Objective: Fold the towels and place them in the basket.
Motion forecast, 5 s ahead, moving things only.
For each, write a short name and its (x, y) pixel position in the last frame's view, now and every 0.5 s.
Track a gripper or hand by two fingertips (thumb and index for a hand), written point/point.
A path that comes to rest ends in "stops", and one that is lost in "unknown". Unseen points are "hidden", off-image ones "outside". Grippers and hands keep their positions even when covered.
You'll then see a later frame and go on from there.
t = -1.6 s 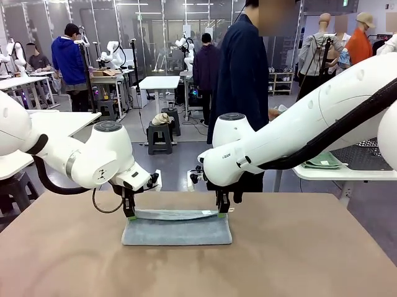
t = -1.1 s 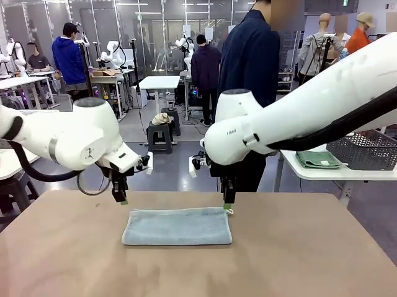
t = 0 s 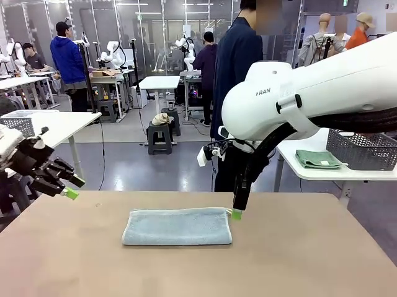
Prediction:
hand on the left: outside outside outside outside outside outside outside outside outside (298, 118)/(300, 123) (336, 73)/(339, 75)
robot's left gripper: (77, 198)/(84, 186) (67, 195)/(75, 184) stops
robot's right gripper: (237, 203)/(234, 219) (237, 203)/(234, 219) (238, 208)/(226, 217) (225, 199)/(201, 195) (226, 199)/(202, 195) (227, 208)/(203, 203) (226, 222)/(203, 216) (232, 219)/(211, 214) (234, 221)/(214, 217) (234, 224)/(214, 220) (231, 226)/(213, 222)

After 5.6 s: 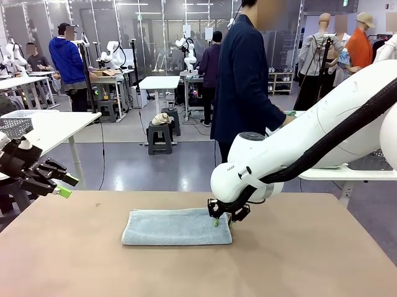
light blue towel: (177, 227) (178, 227) (180, 227) (190, 227) (200, 227) (207, 225) (205, 223) (195, 224) (188, 224) (186, 225) (185, 226)
hand on the left: (296, 118)/(297, 122) (285, 125)/(287, 129) (291, 122)/(292, 127) outside outside outside outside outside outside outside outside
hand on the right: outside outside (283, 105)/(285, 110) (292, 108)/(295, 112) outside outside outside outside outside outside outside
robot's right gripper: (228, 227)/(217, 224) (224, 227)/(223, 226) (224, 227)/(223, 226) (236, 223)/(235, 223) (245, 226)/(244, 226) (249, 218)/(248, 218) (240, 196)/(239, 196) (216, 194)/(215, 194) (189, 200)/(188, 200) (171, 213)/(170, 213) (170, 217)/(165, 216)

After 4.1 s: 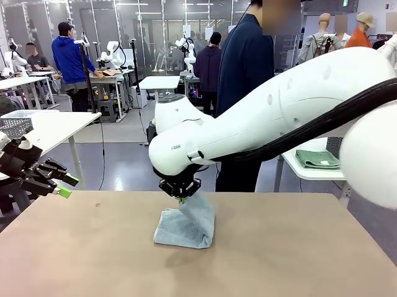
robot's right gripper: (185, 202)/(183, 202) (169, 215)/(168, 215) (171, 217)/(163, 217) (175, 214)/(153, 212) (190, 205)/(166, 202) (216, 209)/(191, 204) (216, 211)/(192, 205) (216, 211)/(191, 205) (216, 211)/(191, 205) (216, 212)/(192, 206) (220, 220)/(196, 215)

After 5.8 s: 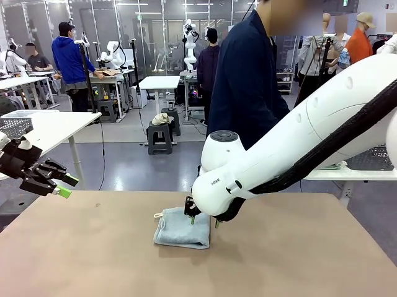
light blue towel: (183, 228) (183, 228) (183, 228) (183, 228) (183, 228) (185, 227) (197, 223) (241, 215) (285, 210) (314, 207) (317, 207)
hand on the left: outside outside (282, 121)/(280, 127) (281, 121)/(279, 127) (280, 121)/(278, 127) (274, 120)/(272, 126) (268, 118)/(266, 124) outside (276, 120)/(273, 126) (284, 122)/(282, 128) (277, 116)/(273, 123)
hand on the right: outside outside outside outside outside outside outside outside (274, 107)/(276, 111) outside (277, 101)/(282, 100)
robot's right gripper: (216, 226)/(193, 222) (215, 228)/(195, 224) (210, 229)/(197, 225) (204, 227)/(202, 227) (204, 227)/(203, 227) (204, 227)/(203, 227) (214, 221)/(212, 221) (256, 216)/(255, 215) (306, 210)/(305, 210) (330, 208)/(329, 208) (337, 207)/(332, 206)

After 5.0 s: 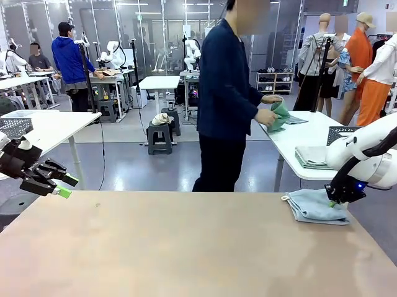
green towel: (278, 116) (211, 142) (194, 150) (191, 156) (193, 157) (192, 143) (192, 256) (187, 254) (182, 246) stops
hand on the left: (277, 116)/(273, 123) (221, 110)/(218, 117) (197, 112)/(194, 117) (179, 120)/(177, 125) (158, 116)/(156, 122) (136, 84)/(133, 92) (143, 199)/(141, 211) (147, 204)/(145, 215) (147, 196)/(144, 205) (148, 183)/(143, 193) (149, 188)/(145, 193)
hand on the right: (277, 101)/(282, 100) (220, 110)/(220, 116) (203, 121)/(203, 132) (207, 133)/(208, 143) (229, 126)/(230, 133) (249, 93)/(251, 101) (240, 207)/(244, 217) (234, 211)/(238, 215) (229, 203)/(233, 208) (233, 180)/(235, 190) (237, 160)/(239, 167)
robot's left gripper: (69, 196)/(76, 185) (69, 196)/(76, 185) (69, 196)/(76, 185) (69, 196)/(76, 185) (69, 196)/(76, 185) (69, 196)/(76, 185) (69, 196)/(76, 185) (69, 196)/(76, 185) (69, 196)/(76, 185) (68, 188)/(76, 176) (71, 166)/(86, 145)
robot's right gripper: (337, 207)/(332, 206) (347, 203)/(328, 199) (363, 177)/(340, 174) (389, 164)/(359, 162) outside/(367, 159) outside/(366, 159) outside/(366, 159) outside/(366, 159) outside/(366, 159) (390, 150)/(359, 151) (308, 119)/(290, 136)

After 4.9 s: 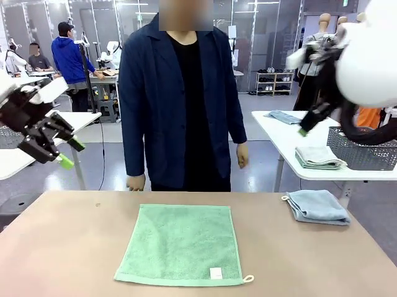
hand on the left: (143, 187)/(139, 192) (172, 191)/(167, 196) (183, 186)/(184, 191) (195, 181)/(200, 185) outside outside outside (286, 110)/(286, 116) (281, 97)/(283, 100) (279, 104)/(279, 108) (276, 111)/(274, 116)
hand on the right: (239, 161)/(241, 168) (228, 154)/(229, 163) outside outside outside outside outside outside (282, 93)/(287, 96) outside outside
robot's left gripper: (68, 168)/(81, 150) (95, 181)/(111, 157) (93, 213)/(109, 188) (92, 219)/(106, 193) (94, 222)/(108, 195) (100, 252)/(114, 222) (107, 272)/(121, 241) (115, 292)/(127, 261) (117, 293)/(128, 262) stops
robot's right gripper: (330, 119)/(308, 133) (242, 137)/(239, 165) (229, 180)/(237, 209) (232, 185)/(241, 215) (232, 187)/(240, 216) (233, 211)/(241, 241) (235, 240)/(239, 271) (236, 253)/(238, 284) (238, 259)/(240, 289) (238, 259)/(239, 290) (237, 264)/(239, 294)

